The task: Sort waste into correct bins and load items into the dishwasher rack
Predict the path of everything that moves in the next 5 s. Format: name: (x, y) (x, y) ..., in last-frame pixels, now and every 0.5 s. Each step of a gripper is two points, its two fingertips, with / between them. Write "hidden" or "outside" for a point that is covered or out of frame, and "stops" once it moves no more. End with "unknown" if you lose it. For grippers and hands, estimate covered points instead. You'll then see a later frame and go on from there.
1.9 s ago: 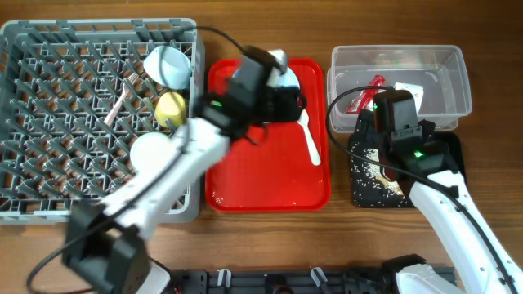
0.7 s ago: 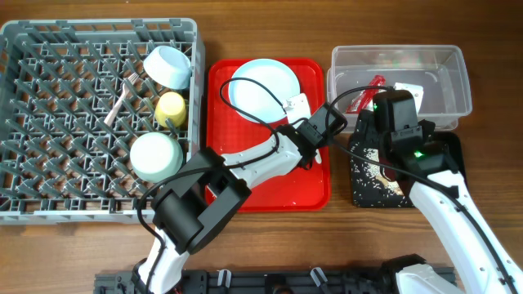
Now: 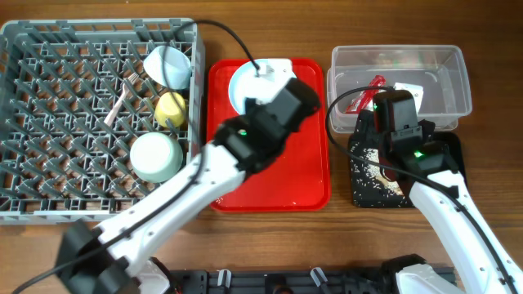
white plastic spoon: hidden (125, 105) (128, 108) (134, 113) stops
light blue plate: (264, 91) (264, 91) (264, 91) (264, 91) (264, 91) (264, 92) (264, 92) (258, 115) (256, 124) stops
robot's left gripper: (273, 94)/(273, 95) (130, 89)/(130, 89) (128, 103)/(129, 103) (113, 102)/(153, 97) (224, 58)/(229, 57) (254, 88)/(254, 88) (266, 120)/(266, 120) (256, 150)/(256, 150) (256, 136)/(269, 135) (298, 135)/(319, 138) (288, 131)/(307, 133)

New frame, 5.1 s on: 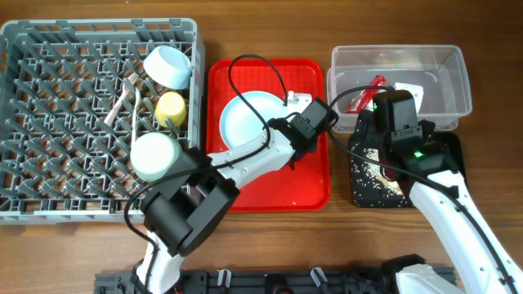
light blue plate: (255, 123) (259, 119) (185, 106) (135, 92) (140, 96) (140, 96) (140, 96) hidden hidden hidden hidden
robot's left gripper: (288, 131)/(306, 133) (291, 132)/(292, 132) (194, 76)/(194, 76) (136, 79)/(136, 79) (101, 68)/(101, 59) (140, 94)/(178, 93) (171, 100)/(212, 96) (161, 84)/(204, 78) stops
robot's right gripper: (369, 118)/(413, 126) (369, 118)/(413, 126) (369, 118)/(413, 126) (369, 118)/(413, 126) (369, 118)/(413, 126) (369, 118)/(413, 126) (369, 118)/(413, 126) (369, 118)/(413, 126) (398, 108)/(448, 122) (451, 137)/(498, 152) (394, 140)/(437, 141)

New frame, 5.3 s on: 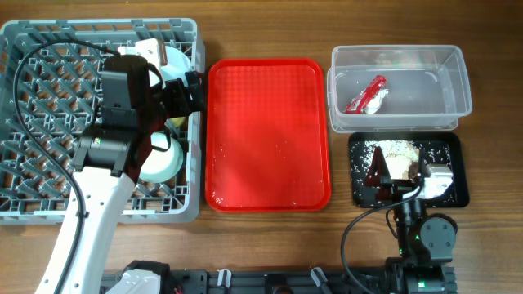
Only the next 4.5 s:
robot's left gripper: (161, 84)/(204, 78) (161, 84)/(204, 78) (161, 89)/(203, 83) (115, 151)/(166, 156) (122, 141)/(170, 151) (142, 156)/(180, 156) (135, 154)/(180, 158) stops

